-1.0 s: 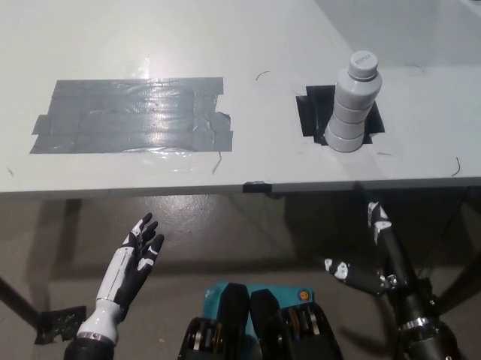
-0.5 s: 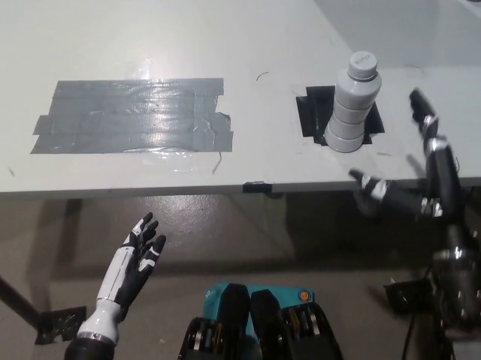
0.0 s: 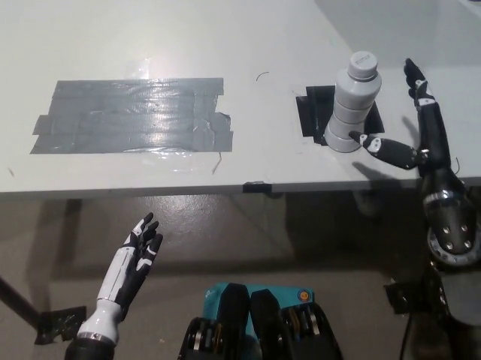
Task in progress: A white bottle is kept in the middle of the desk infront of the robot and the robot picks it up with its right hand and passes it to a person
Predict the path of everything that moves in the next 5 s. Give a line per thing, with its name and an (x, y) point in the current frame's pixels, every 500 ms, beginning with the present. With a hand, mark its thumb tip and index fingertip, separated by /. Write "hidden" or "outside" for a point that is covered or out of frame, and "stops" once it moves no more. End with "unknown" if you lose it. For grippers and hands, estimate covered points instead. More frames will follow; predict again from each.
white plastic bottle: (353, 103) (353, 101) (349, 90) (333, 81) (297, 63) (271, 90) (266, 97) (262, 80) (255, 54) hidden hidden
right robot hand: (349, 133)/(408, 59) (331, 121)/(380, 61) (322, 112)/(358, 80) (314, 102)/(340, 78) (278, 84)/(305, 64) (256, 108)/(280, 87) (251, 114)/(274, 92) (246, 106)/(277, 80) (245, 87)/(287, 44) (274, 87)/(320, 19) (342, 152)/(396, 73)

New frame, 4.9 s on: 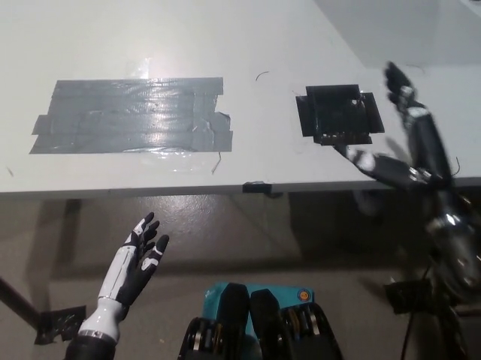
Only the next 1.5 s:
left robot hand: (166, 236)/(153, 213) (168, 214)/(156, 191) (168, 232)/(154, 208) (168, 242)/(153, 218)
right robot hand: (334, 146)/(390, 63) (371, 175)/(419, 112) (352, 222)/(389, 163) (340, 250)/(371, 193)

